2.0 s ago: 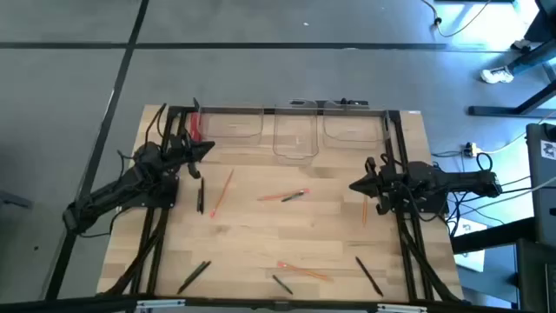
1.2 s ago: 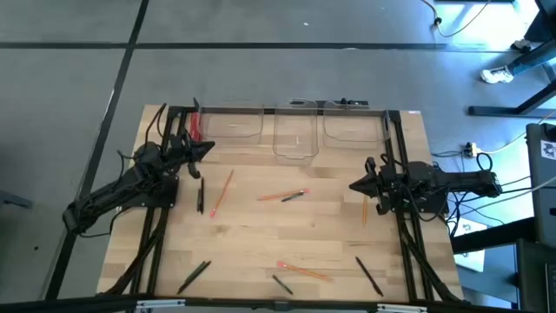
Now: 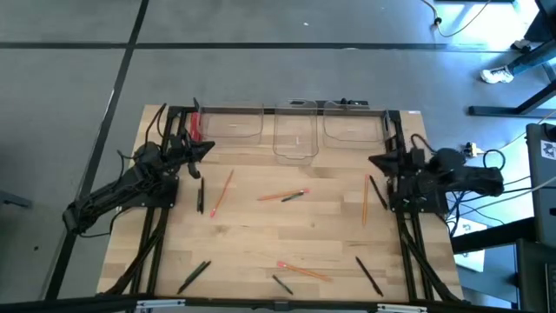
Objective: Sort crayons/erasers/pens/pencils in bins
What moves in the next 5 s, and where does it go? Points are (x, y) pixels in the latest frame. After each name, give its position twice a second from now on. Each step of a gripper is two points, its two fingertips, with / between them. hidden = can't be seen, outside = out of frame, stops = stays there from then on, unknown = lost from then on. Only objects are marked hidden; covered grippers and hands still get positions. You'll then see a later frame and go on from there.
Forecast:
robot's left gripper: (215, 144)/(215, 144) (215, 144)/(215, 144) (212, 142)/(212, 142) (213, 129)/(213, 129) (226, 136)/(226, 136) (227, 139)/(227, 139) (237, 139)/(237, 139) (249, 140)/(249, 140) stops
robot's right gripper: (369, 156)/(369, 156) (357, 148)/(357, 148) (345, 158)/(345, 158) (365, 176)/(366, 176) (365, 176)/(366, 176) (366, 176)/(375, 175) (362, 185)/(371, 185) (360, 178)/(369, 179) stops

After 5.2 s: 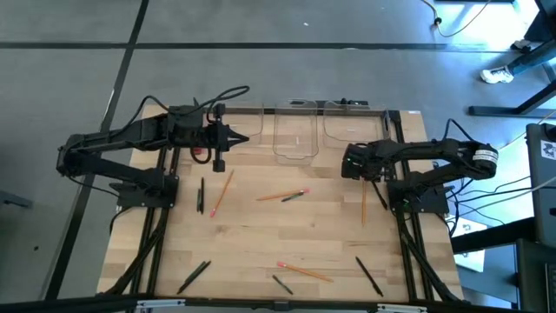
orange pencil: (363, 201) (362, 200) (362, 200) (360, 199) (357, 195) (358, 190) (360, 166) (363, 129) (358, 122) (355, 125) (353, 130)
robot's left gripper: (249, 140)/(249, 140) (249, 140)/(249, 140) (249, 140)/(249, 140) (249, 140)/(249, 140) (249, 140)/(249, 140) (249, 140)/(249, 140) (249, 140)/(249, 140) (248, 130)/(248, 130) (252, 127)/(252, 127) (251, 122)/(251, 122) (251, 122)/(251, 122)
robot's right gripper: (358, 179)/(366, 180) (359, 179)/(363, 180) (359, 179)/(362, 180) (354, 178)/(356, 178) (351, 174)/(353, 174) (349, 172)/(351, 171) (342, 146)/(344, 145) (340, 119)/(341, 117) (334, 115)/(335, 113) (335, 121)/(335, 119) (334, 124)/(335, 121)

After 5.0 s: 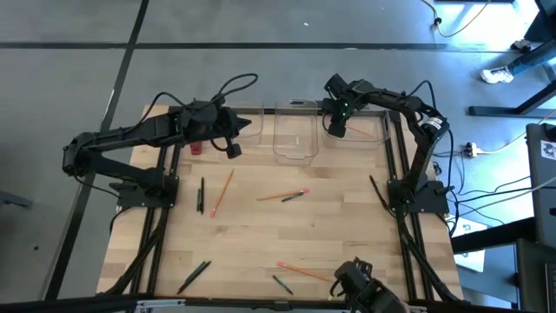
robot's left gripper: (251, 122)/(251, 122) (251, 122)/(251, 122) (250, 126)/(250, 126) (231, 149)/(231, 149) (230, 159)/(230, 159) (222, 167)/(222, 167) stops
robot's right gripper: (334, 124)/(335, 121) (335, 122)/(337, 117) (324, 127)/(324, 121) (301, 169)/(299, 163) (295, 189)/(292, 183) (294, 202)/(291, 196) (293, 206)/(290, 200) (295, 201)/(293, 195) (291, 204)/(289, 199) stops

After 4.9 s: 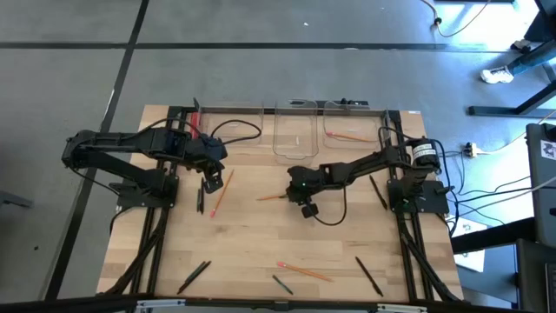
robot's right gripper: (289, 200)/(287, 195) (293, 204)/(291, 198) (294, 204)/(292, 198) (295, 205)/(294, 200) (295, 204)/(295, 203) (289, 202)/(289, 201) (283, 199)/(283, 199) (281, 195)/(280, 191) (281, 194)/(280, 187) stops

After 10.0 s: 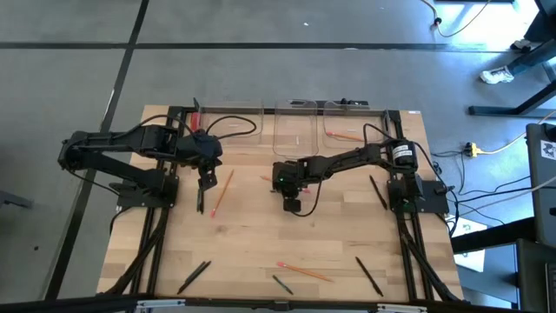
green crayon: (281, 191) (280, 191) (279, 191) (277, 189) (273, 181) (281, 140) (291, 128) (296, 130) (295, 132) (295, 132) hidden
robot's left gripper: (221, 164)/(221, 164) (221, 164)/(221, 164) (221, 164)/(221, 164) (221, 164)/(221, 164) (221, 164)/(221, 164) (221, 163)/(221, 163) (223, 159)/(223, 159) (223, 155)/(223, 155) (223, 155)/(223, 155) (223, 155)/(223, 155) (206, 161)/(206, 161)
robot's right gripper: (284, 195)/(284, 193) (282, 195)/(282, 193) (281, 193)/(281, 192) (279, 192)/(279, 190) (274, 182)/(274, 180) (280, 141)/(281, 140) (297, 131)/(298, 129) (296, 130)/(296, 128) (295, 133)/(295, 131) (294, 134)/(296, 130) (287, 119)/(288, 115)

